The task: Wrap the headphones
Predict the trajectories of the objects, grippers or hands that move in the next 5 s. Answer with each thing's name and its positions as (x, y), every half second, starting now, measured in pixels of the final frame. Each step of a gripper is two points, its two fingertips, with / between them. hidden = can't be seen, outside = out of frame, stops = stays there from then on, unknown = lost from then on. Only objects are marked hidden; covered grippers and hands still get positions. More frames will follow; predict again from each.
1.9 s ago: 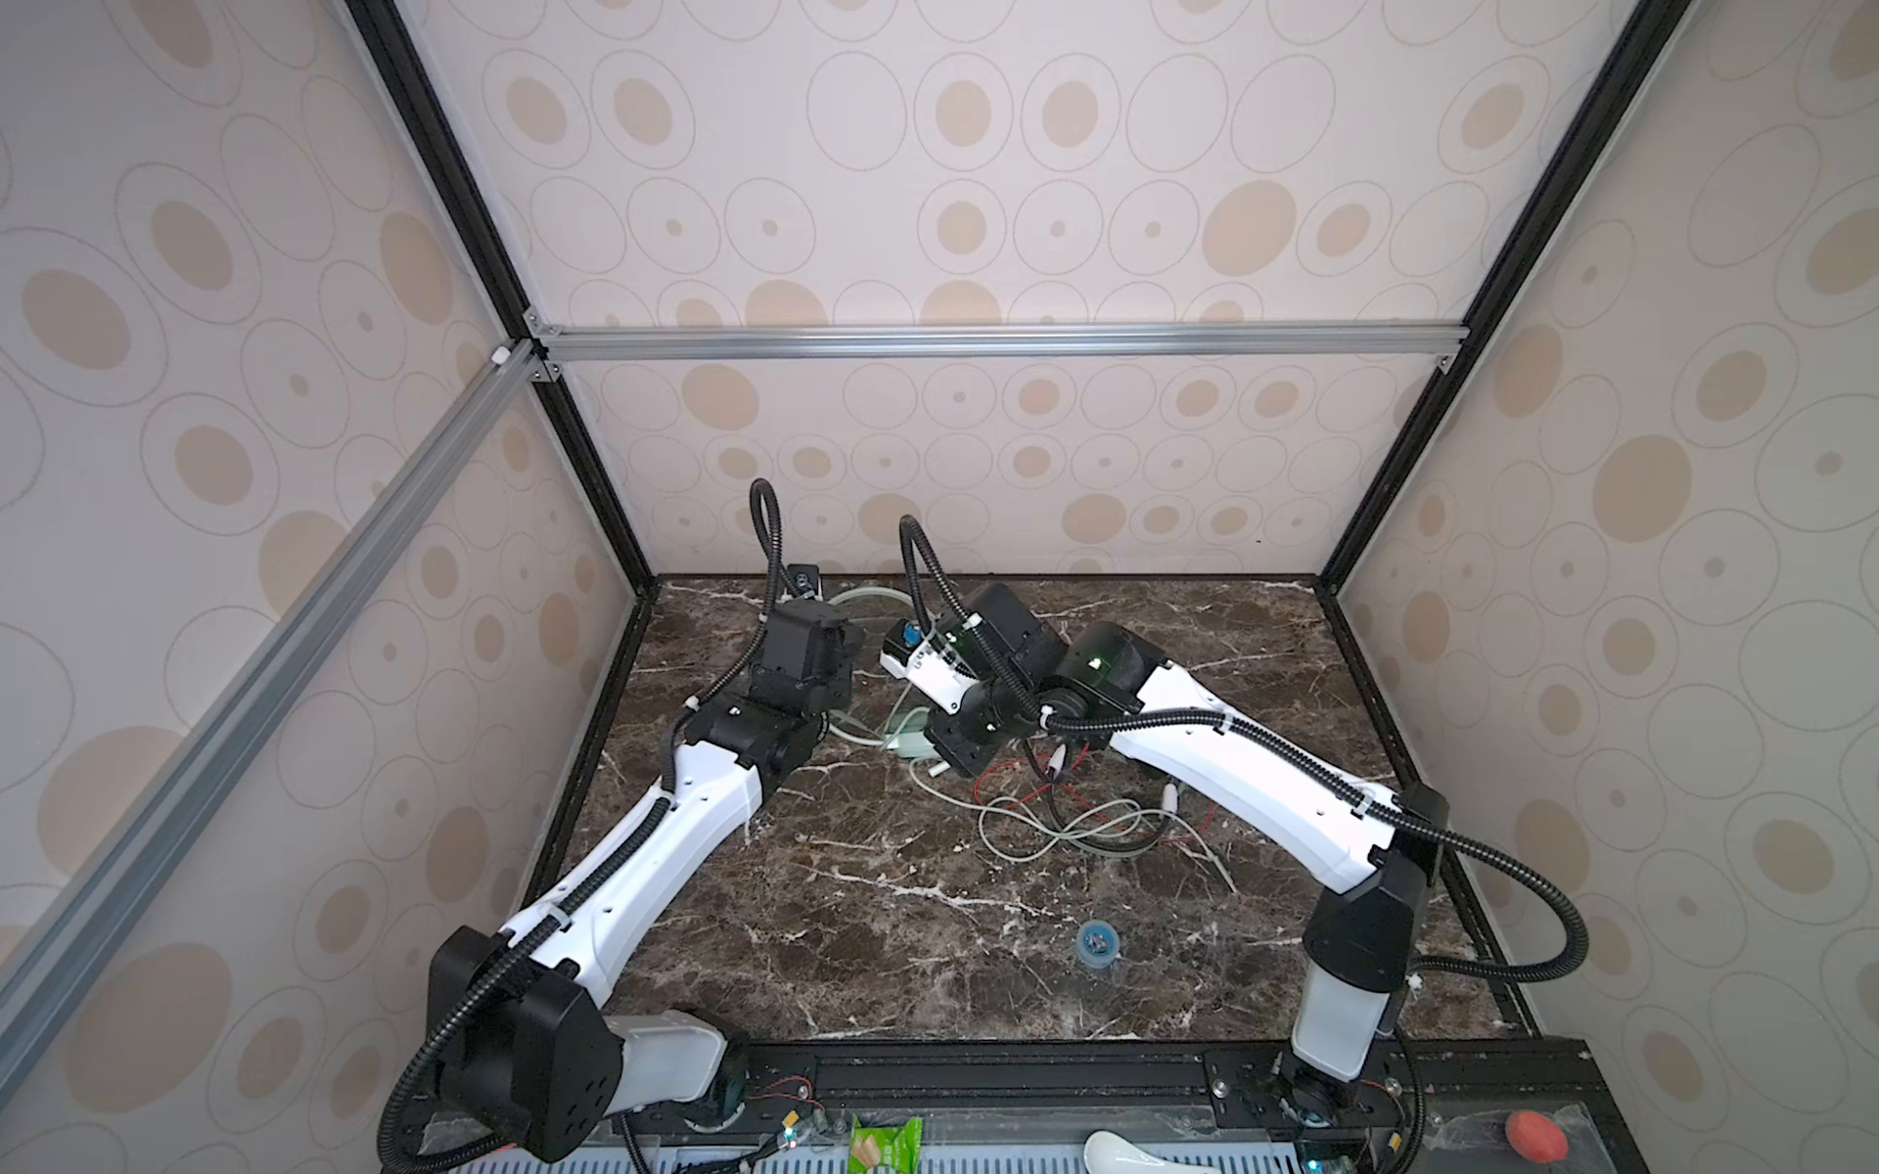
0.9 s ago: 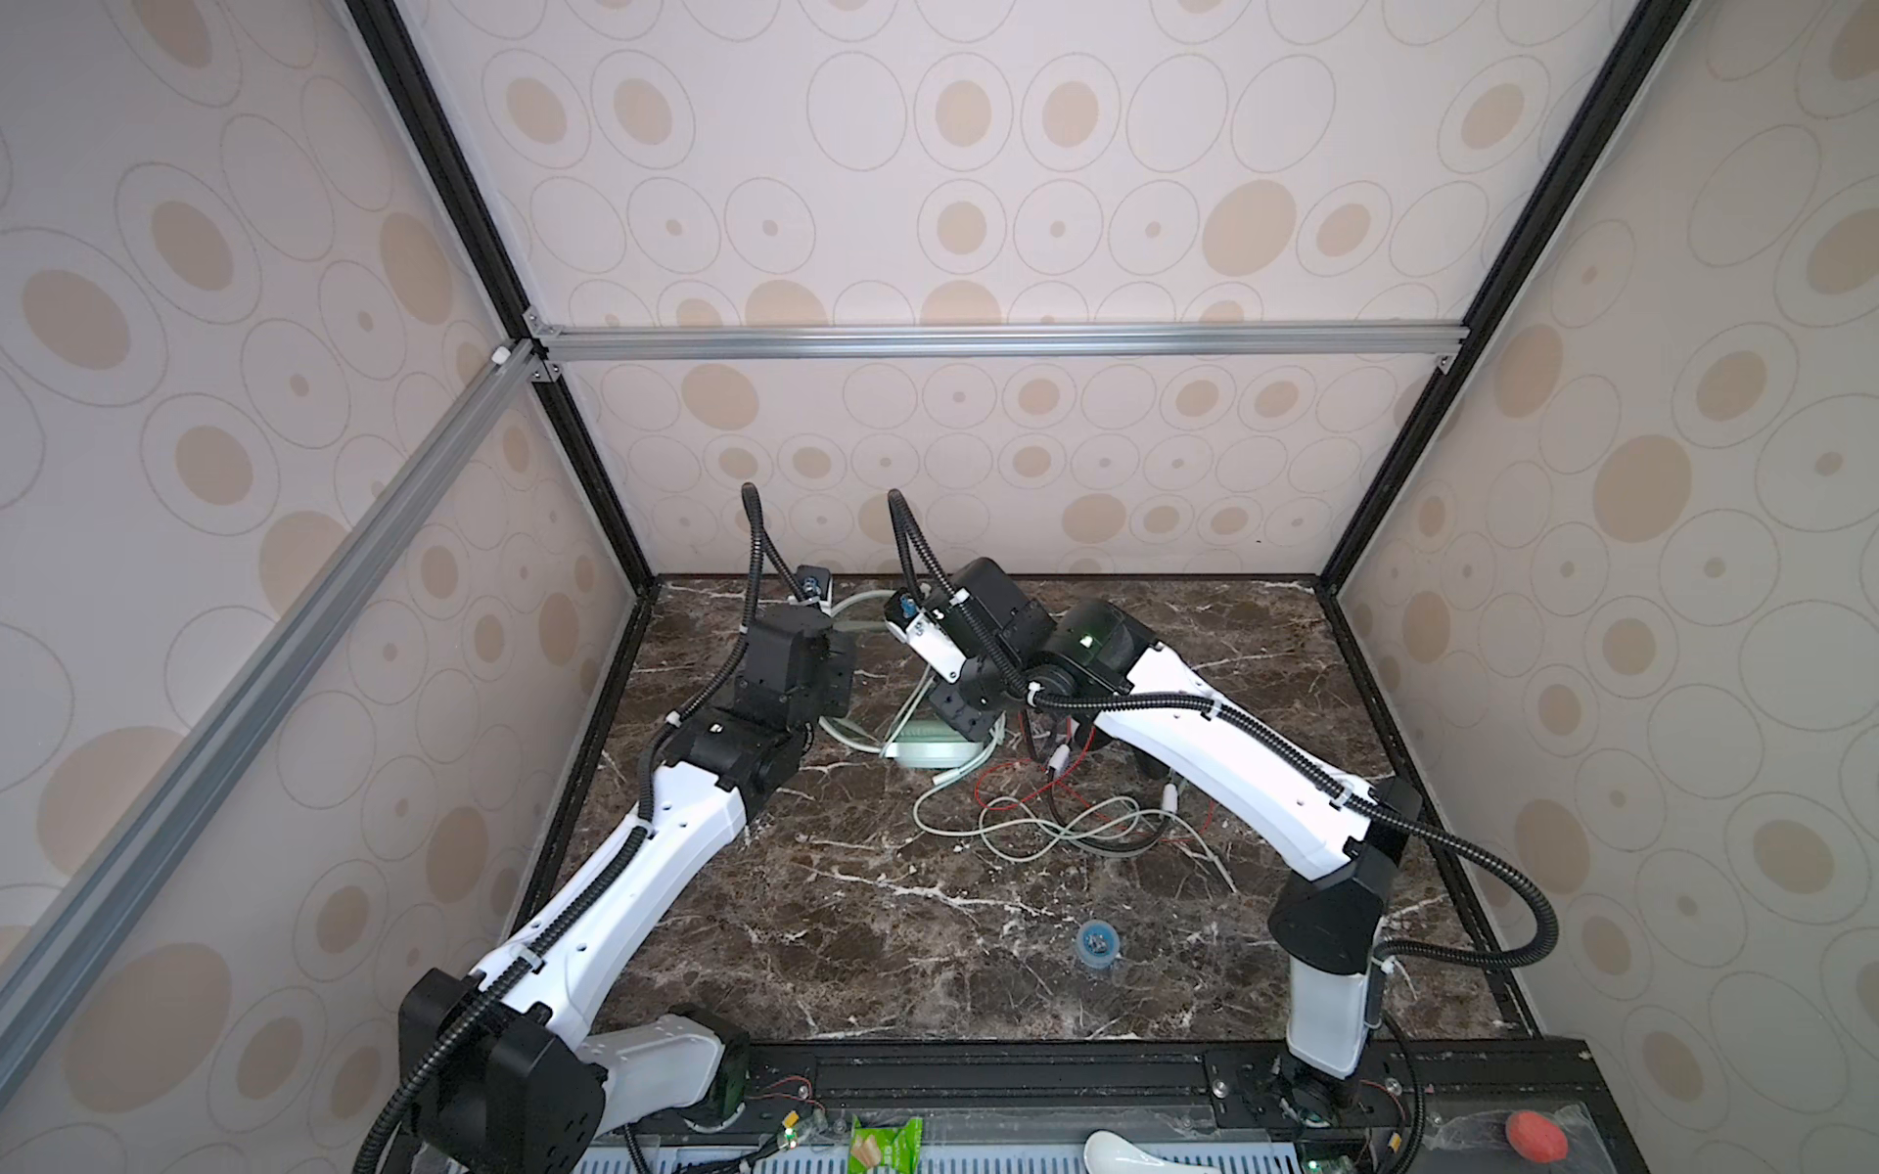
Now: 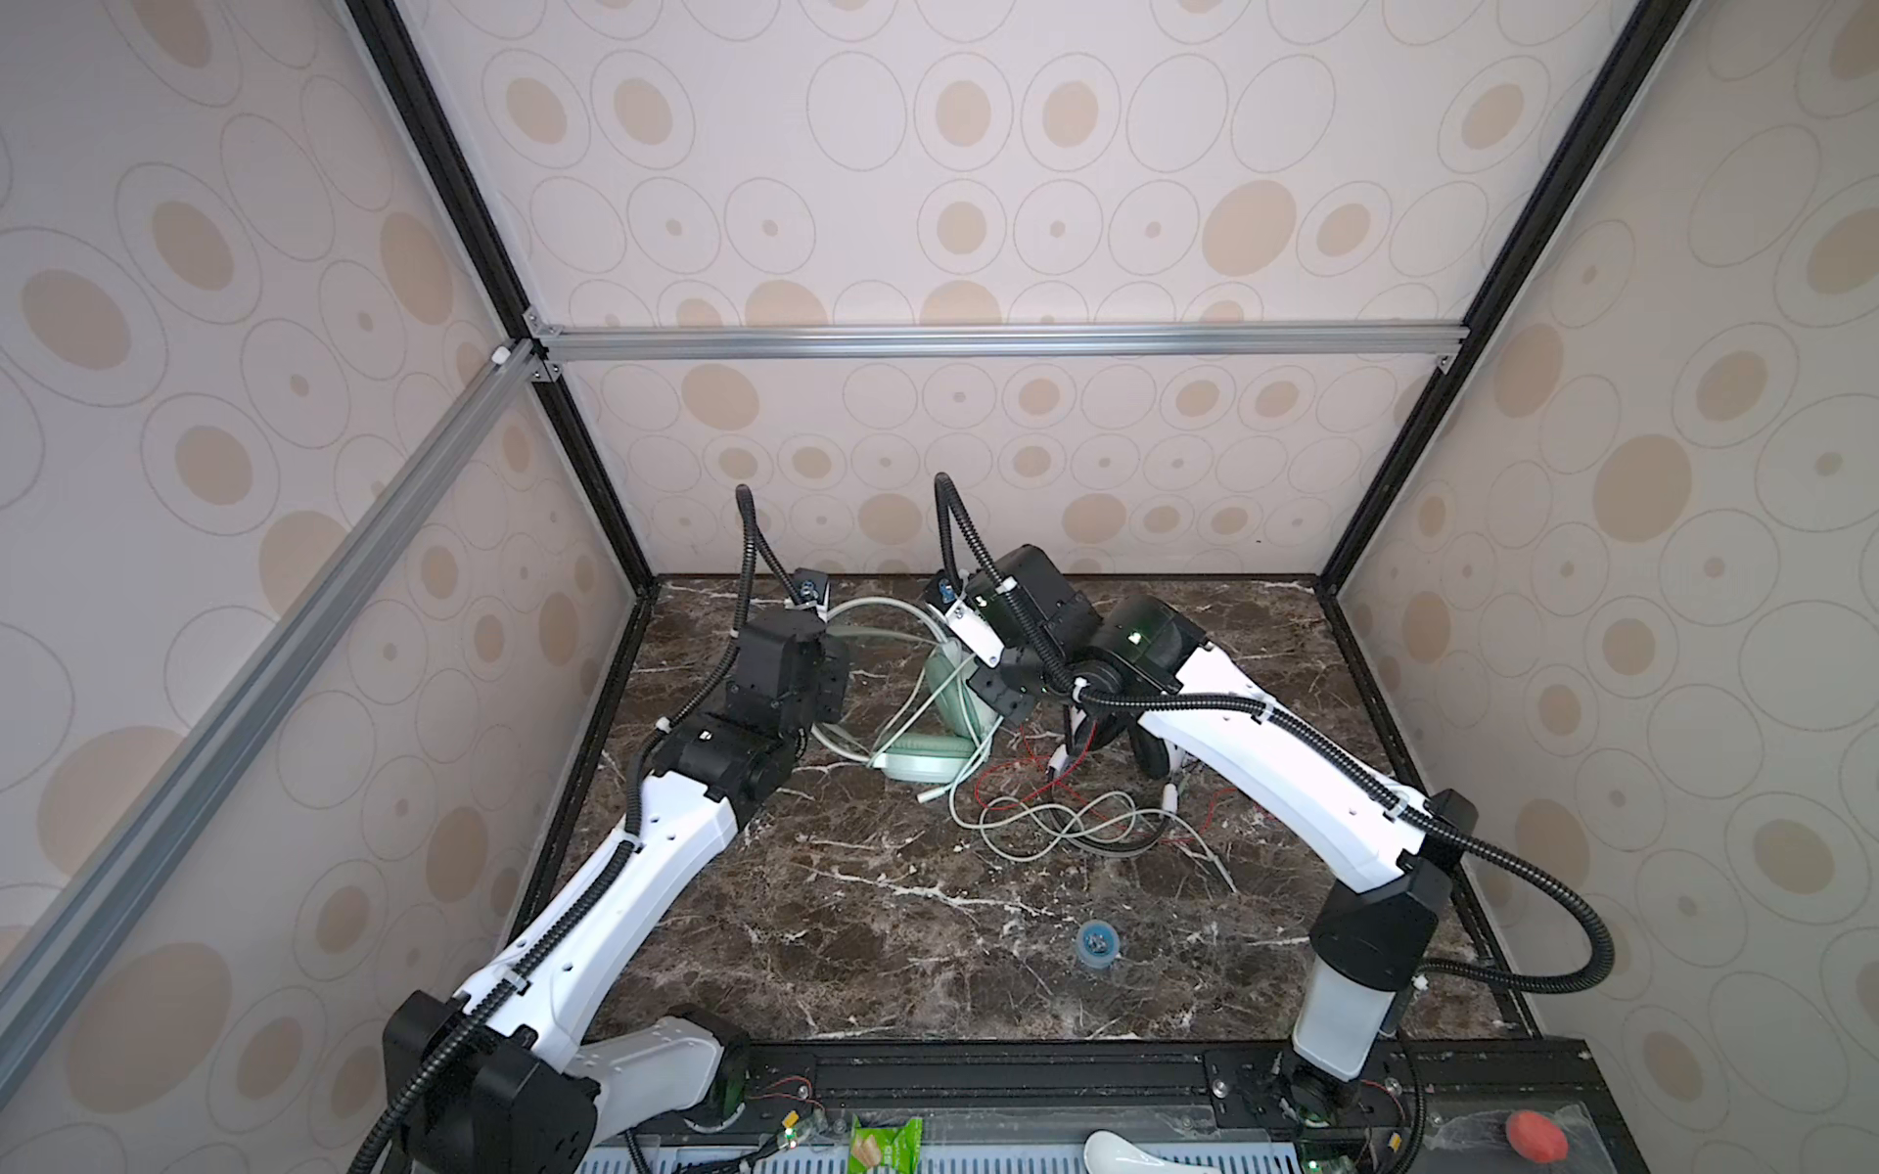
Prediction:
mint green headphones with cable: (913, 704) (922, 725) (934, 731) (943, 707) (939, 696) (936, 687) (938, 687) (945, 684) (956, 670) (960, 636) (943, 571)
robot's left gripper: (811, 648)/(813, 648) (830, 659)/(832, 659) (844, 662)/(846, 663) (845, 650)/(847, 651) (839, 643)/(841, 643) (836, 639)/(839, 639) (839, 639)/(842, 639) (847, 634)/(849, 634) (861, 625)/(863, 625) (868, 598)/(870, 597) (843, 547)/(844, 546)
robot's right gripper: (990, 661)/(994, 655) (1016, 586)/(1023, 580) (1022, 650)/(1054, 624) (1066, 710)/(1102, 668) (1031, 756)/(1057, 719) (1018, 755)/(1033, 737) (1030, 666)/(1030, 665) (1042, 655)/(1043, 654) (1005, 659)/(1019, 652) (978, 652)/(991, 645) (963, 691)/(973, 687)

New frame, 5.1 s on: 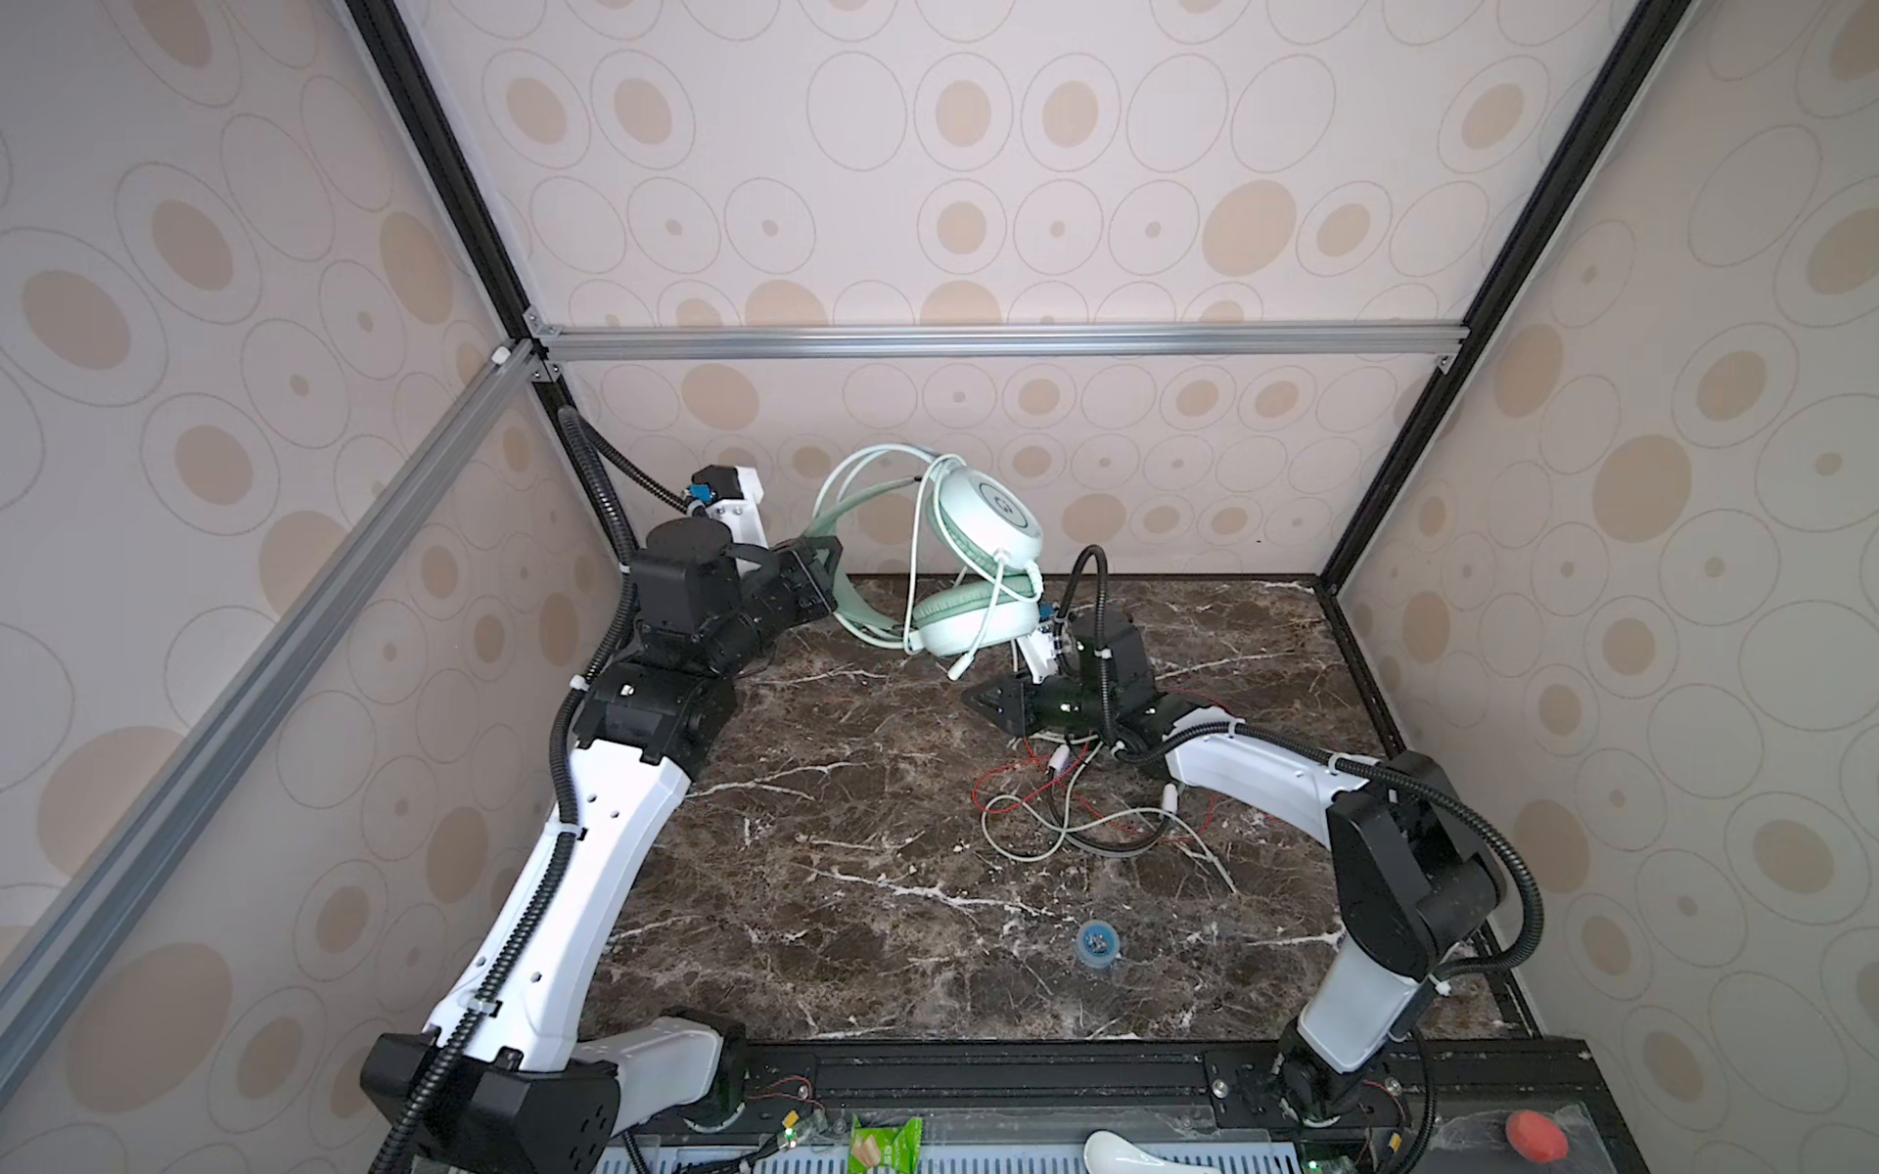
mint green headphones with cable: (939, 558) (916, 517) (893, 502) (896, 528) (893, 552) (890, 602) (919, 660) (928, 683) (938, 707) (948, 718) (960, 684)
robot's left gripper: (835, 544)/(837, 544) (818, 525)/(820, 523) (798, 525)/(799, 523) (803, 554)/(804, 553) (797, 573)/(799, 572) (783, 606)/(785, 605) (820, 634)/(822, 634) (835, 646)/(837, 646) (849, 646)/(851, 647) (856, 654)/(859, 654) (863, 616)/(865, 617)
robot's right gripper: (963, 698)/(971, 695) (970, 741)/(972, 740) (973, 773)/(973, 773) (953, 821)/(953, 820) (936, 805)/(936, 805) (927, 732)/(927, 732) (964, 654)/(964, 654) (989, 609)/(990, 608) (1005, 605)/(1008, 602) stops

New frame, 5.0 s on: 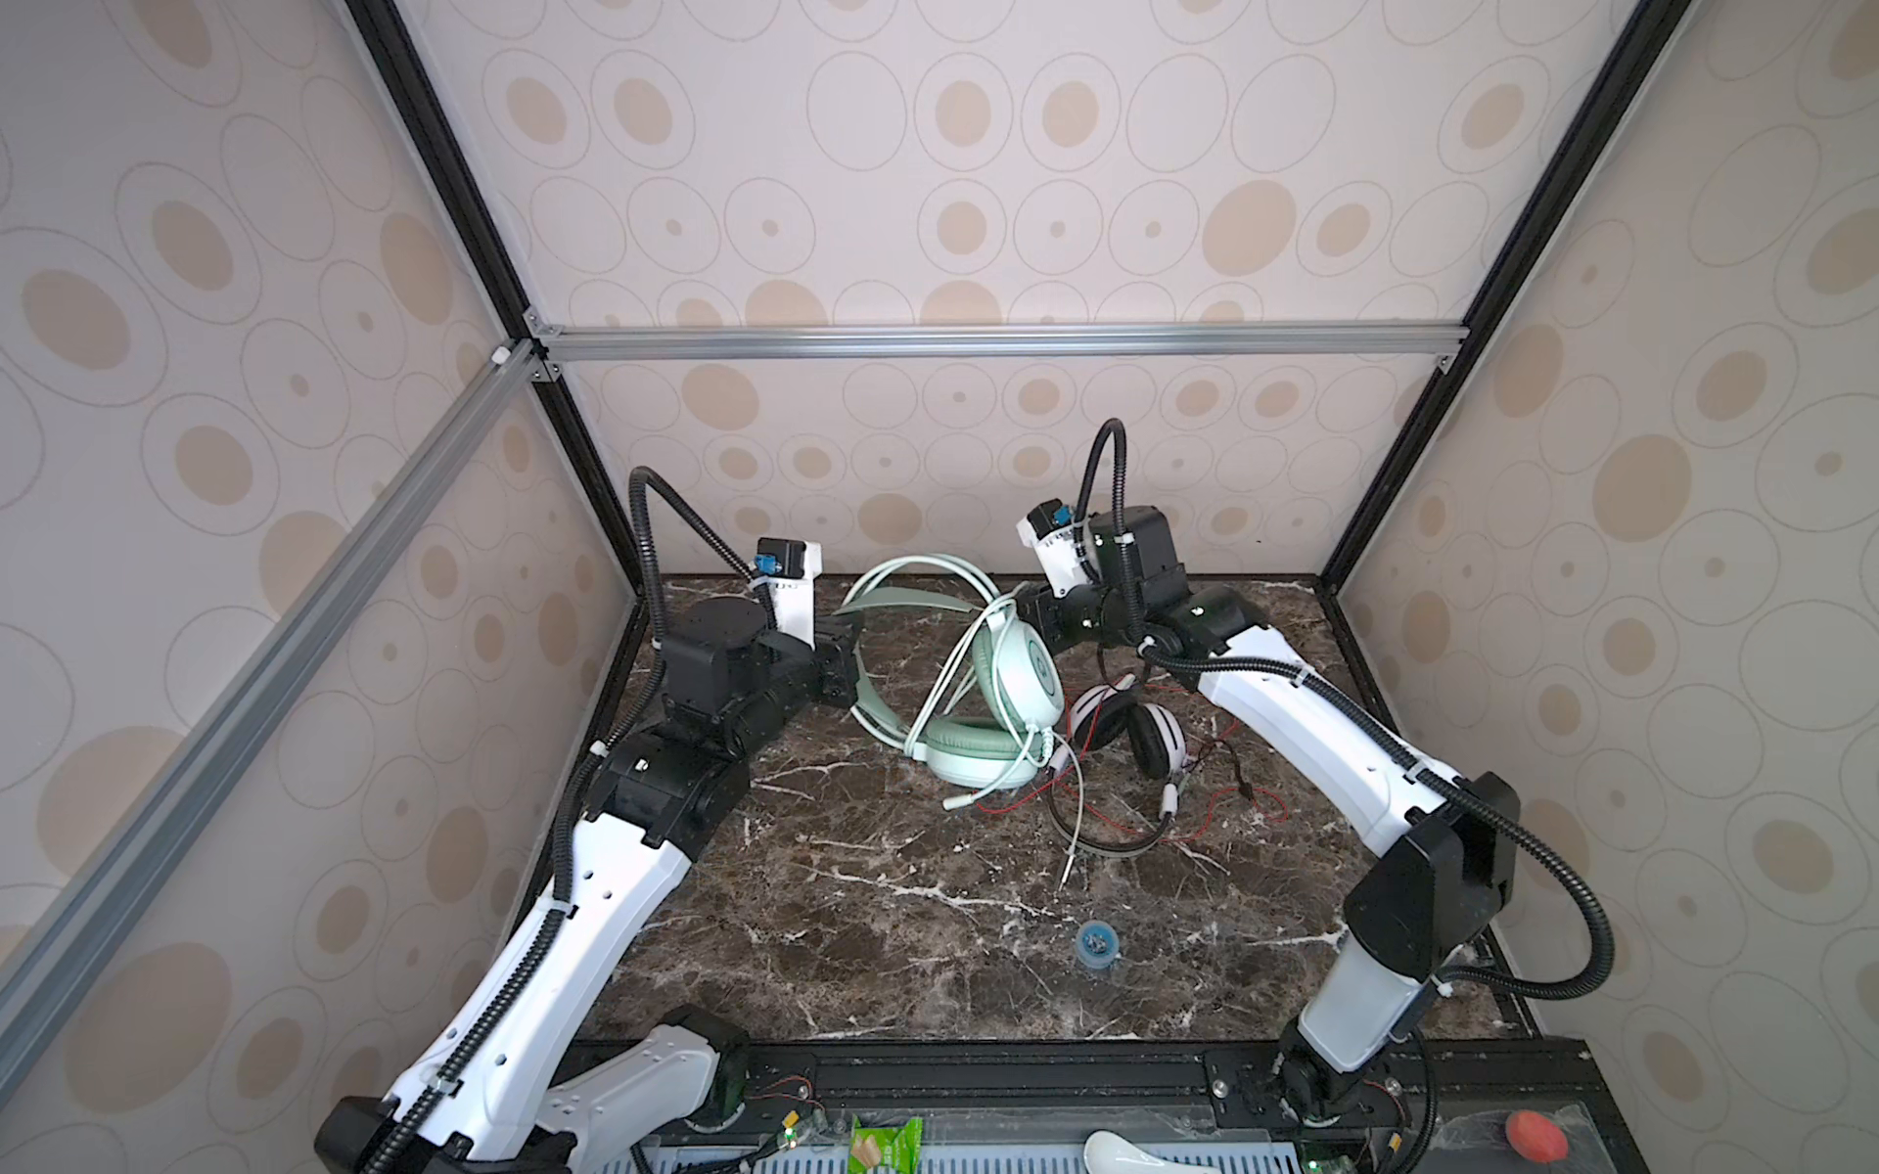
mint green headphones with cable: (960, 684) (972, 625) (972, 596) (971, 569) (964, 554) (952, 534) (933, 512) (912, 499) (898, 495) (879, 487) (872, 485)
robot's left gripper: (863, 616)/(865, 617) (868, 570)/(870, 570) (869, 544)/(870, 544) (866, 517)/(868, 516) (853, 507)/(855, 507) (845, 496)/(847, 495) (827, 482)/(828, 481) (809, 479)/(811, 478) (797, 480)/(799, 479) (779, 479)/(781, 478) (773, 479)/(775, 478)
robot's right gripper: (1004, 610)/(1011, 607) (986, 629)/(992, 627) (974, 647)/(980, 645) (967, 679)/(978, 677) (960, 710)/(974, 707) (952, 732)/(965, 727) (938, 759)/(947, 750) (925, 777)/(931, 767) (930, 787)/(935, 776) (934, 794)/(939, 784) (928, 801)/(931, 791)

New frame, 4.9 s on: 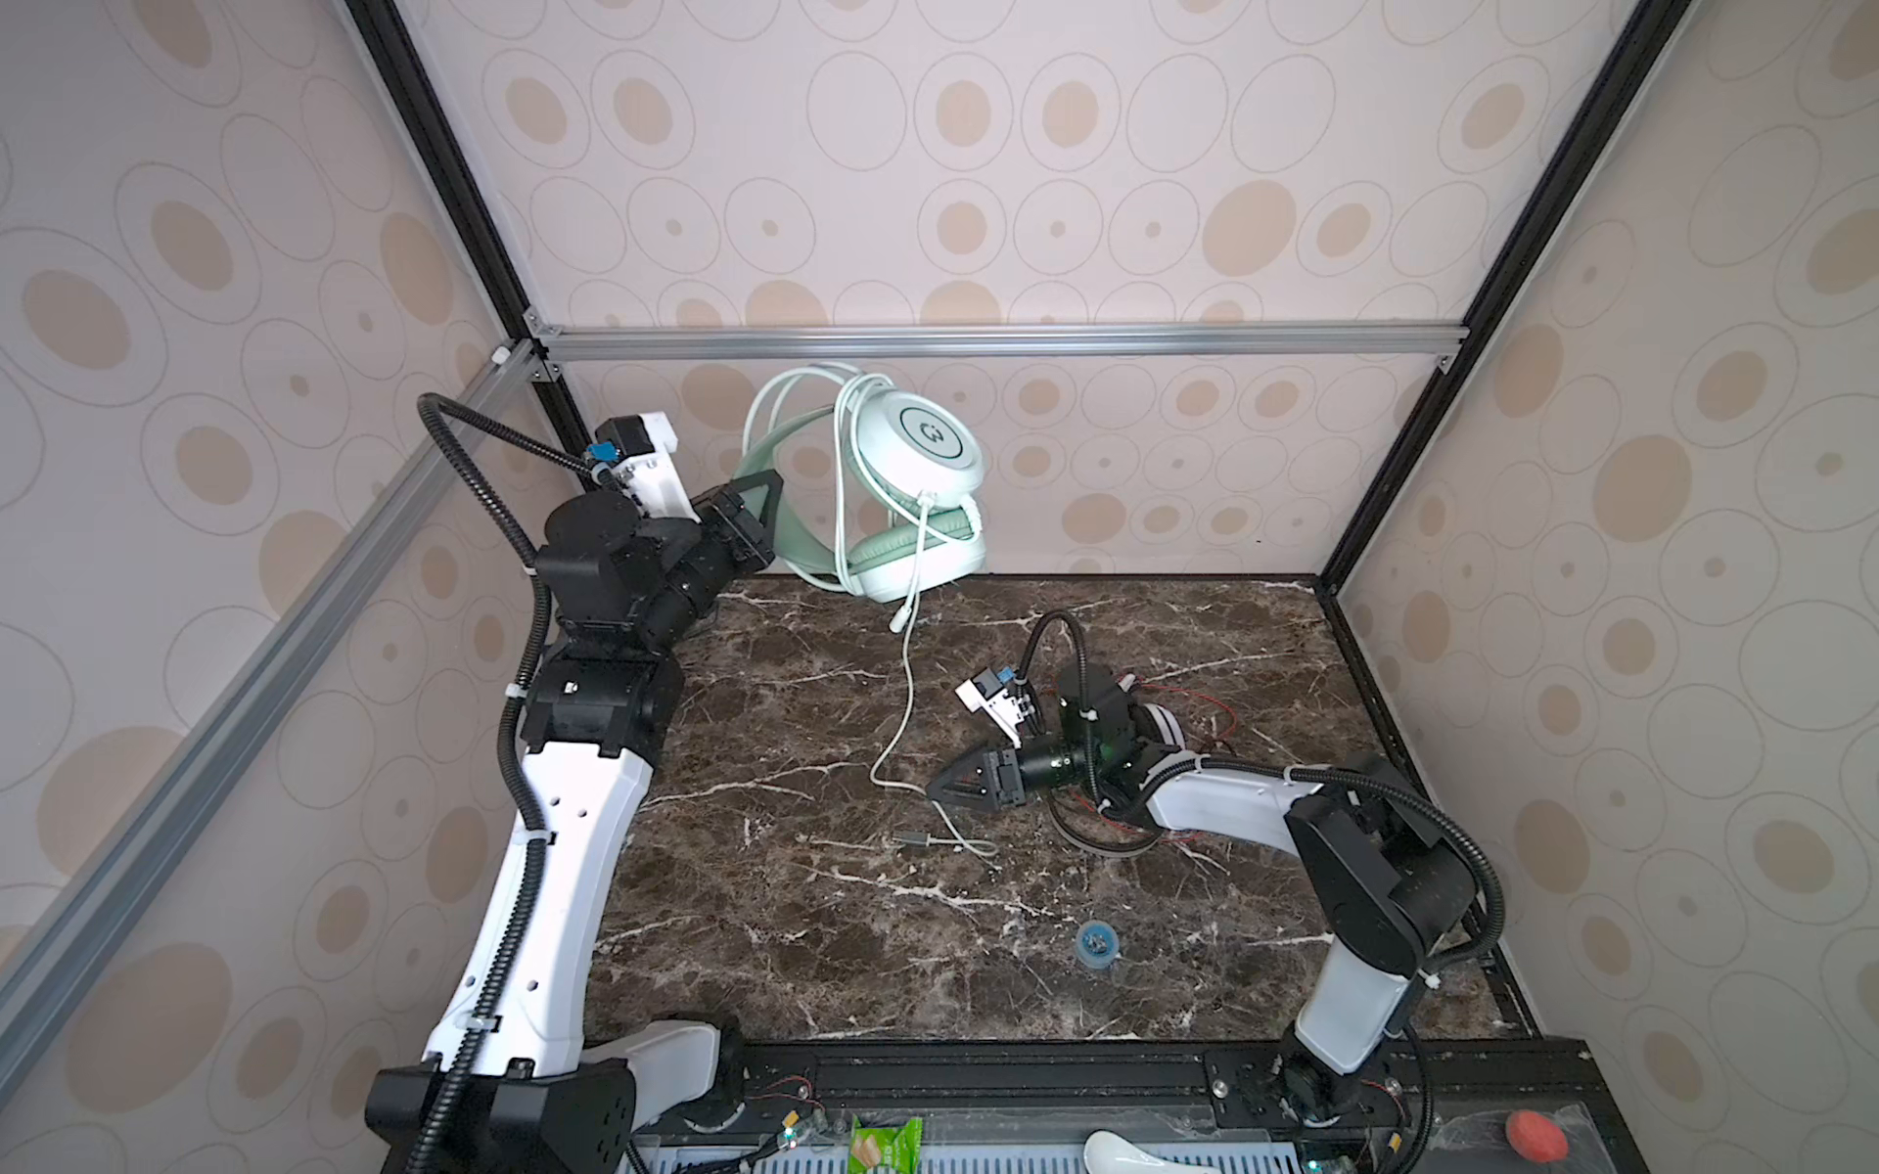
robot's right gripper: (930, 796)/(933, 785) (910, 798)/(915, 785) (877, 815)/(885, 804) (886, 790)/(904, 777) (931, 768)/(954, 744) (905, 613)/(940, 574) (876, 577)/(910, 547) (866, 574)/(889, 557) (858, 604)/(879, 595) (849, 626)/(861, 624) (867, 679)/(867, 679)

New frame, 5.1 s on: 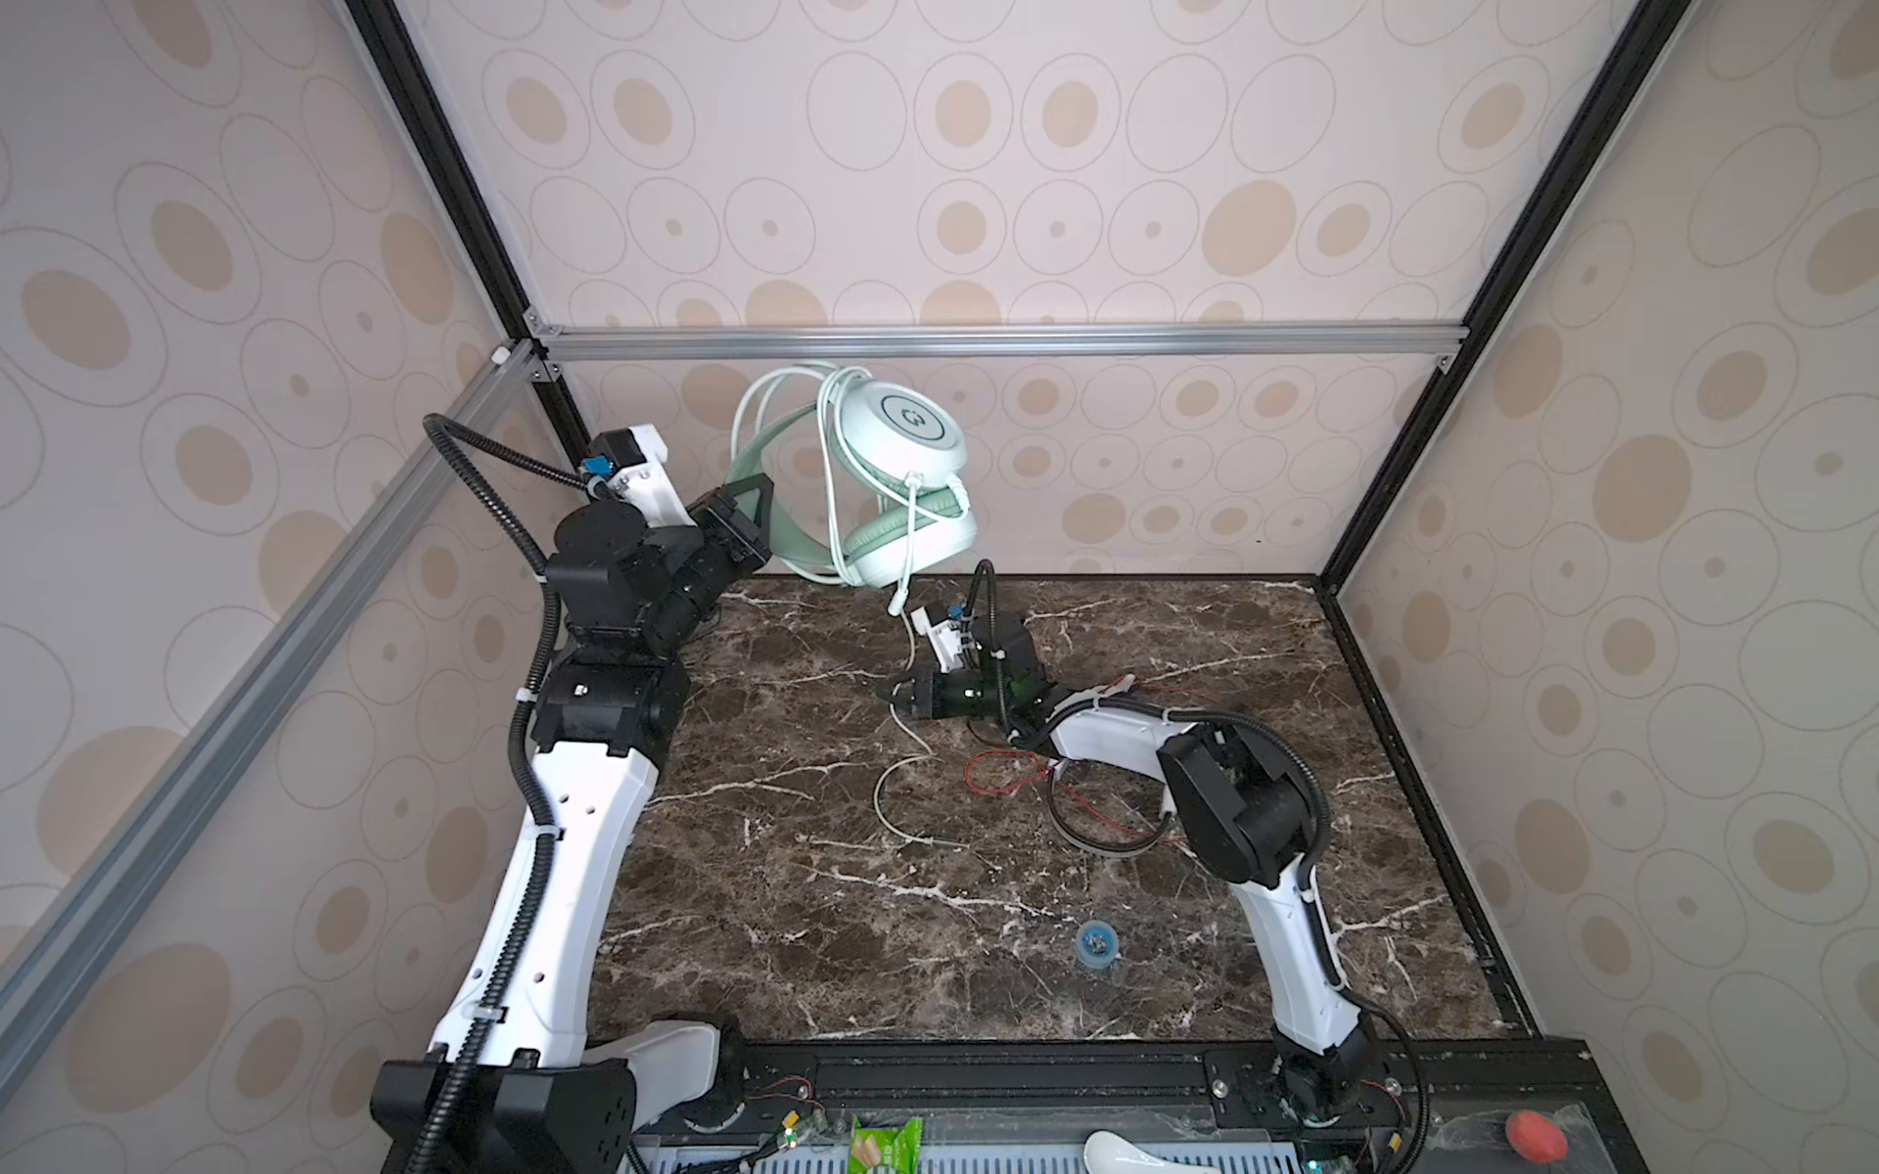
mint green headphones with cable: (860, 478) (834, 467) (836, 492) (844, 539) (857, 602) (849, 675) (869, 701) (894, 724) (906, 718) (909, 694) (919, 655)
robot's left gripper: (763, 482)/(764, 481) (732, 484)/(734, 483) (736, 505)/(738, 504) (736, 560)/(738, 558) (756, 598)/(758, 597) (757, 647)/(759, 647) (775, 662)/(777, 662) (807, 666)/(810, 666) (816, 667)/(818, 668) (816, 637)/(819, 637) (816, 594)/(818, 594)
robot's right gripper: (877, 693)/(877, 693) (906, 783)/(906, 783) (896, 830)/(896, 830) (898, 840)/(898, 839) (892, 789)/(892, 788) (895, 719)/(896, 718) (935, 647)/(936, 646) (964, 600)/(965, 599) (982, 620)/(982, 619) (975, 612)/(976, 612) (958, 610)/(968, 602)

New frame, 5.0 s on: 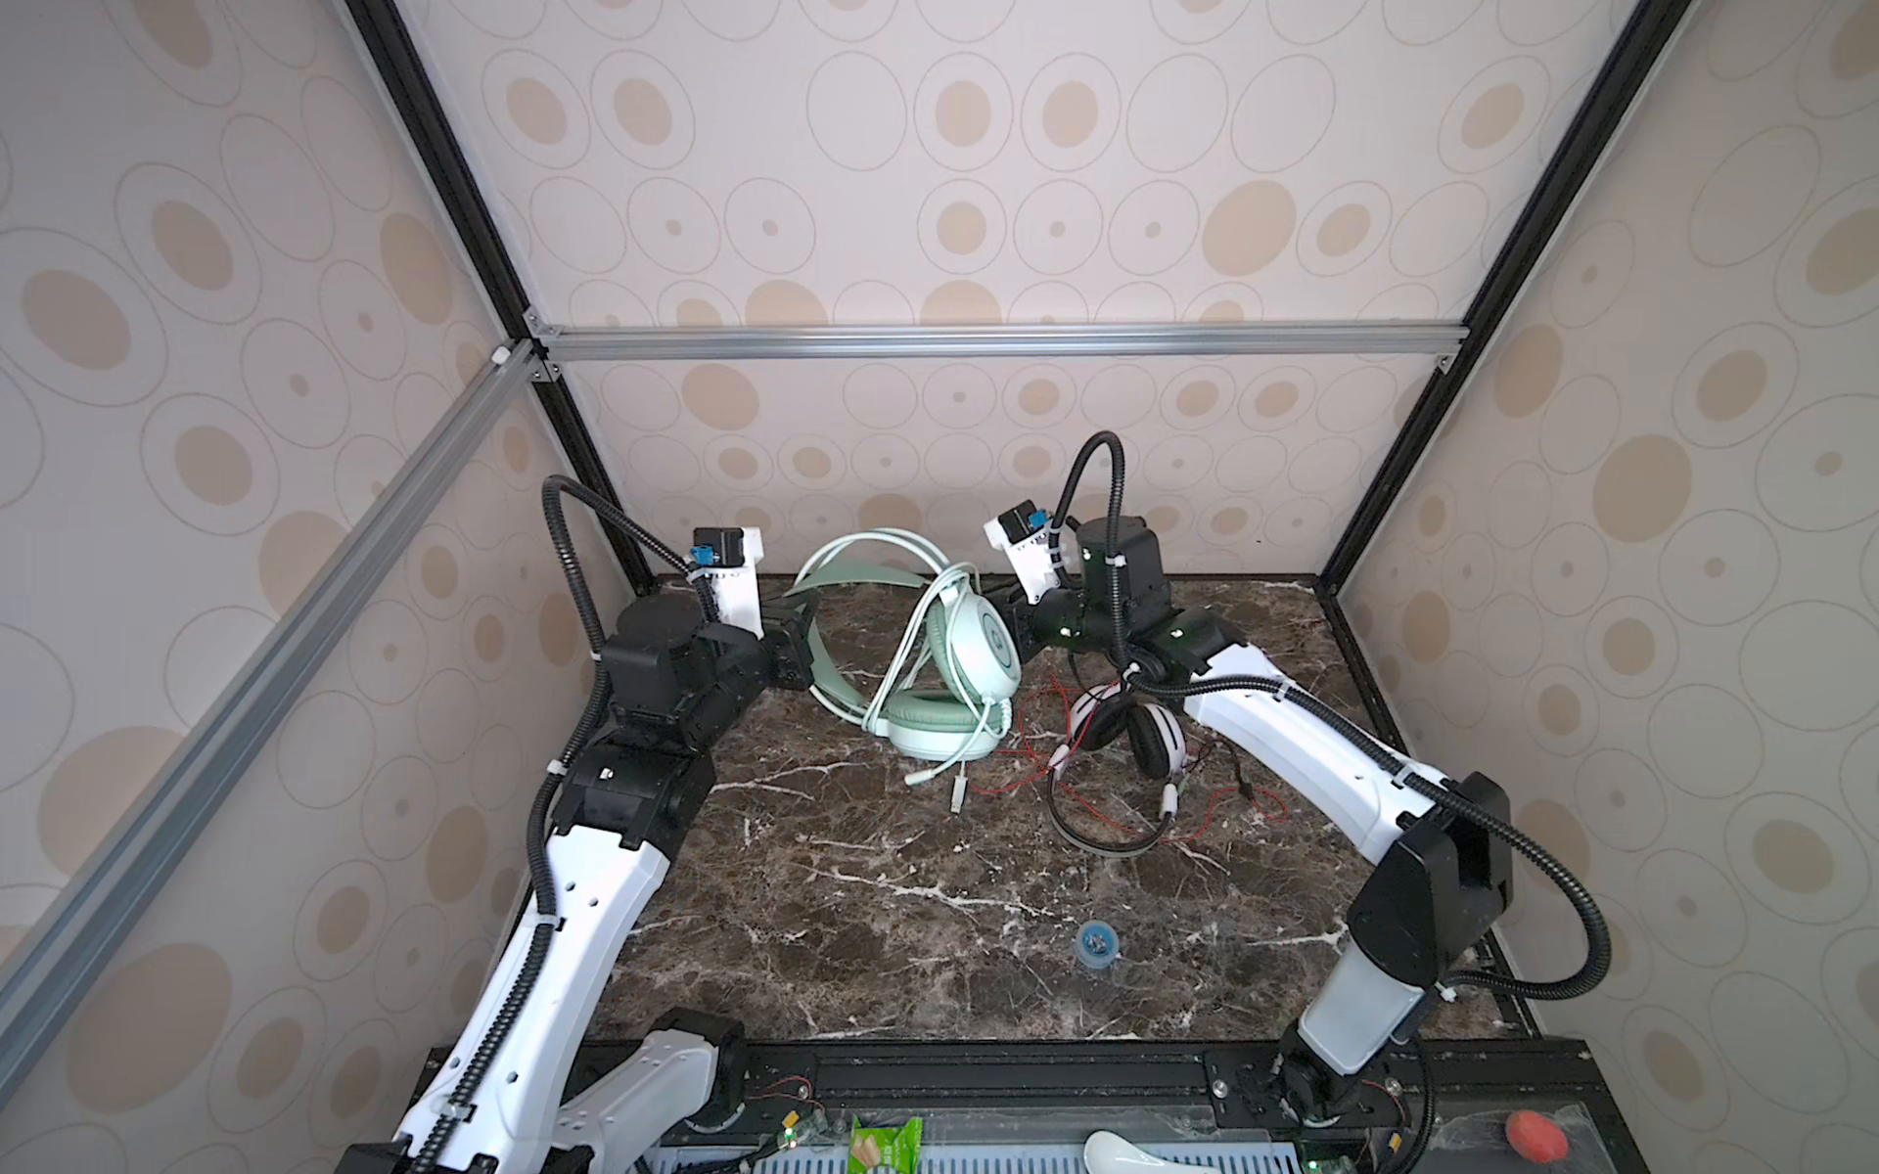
mint green headphones with cable: (919, 655) (919, 625) (919, 602) (916, 591) (916, 587) (916, 581) stops
robot's left gripper: (816, 594)/(818, 594) (814, 571)/(816, 571) (809, 551)/(811, 551) (809, 542)/(811, 542) stops
robot's right gripper: (958, 610)/(968, 602) (943, 627)/(954, 619) (935, 669)/(951, 659) (939, 718)/(954, 710) (927, 733)/(943, 727) (922, 733)/(942, 723) (920, 721)/(942, 711) (922, 720)/(939, 712) (919, 708)/(937, 700) stops

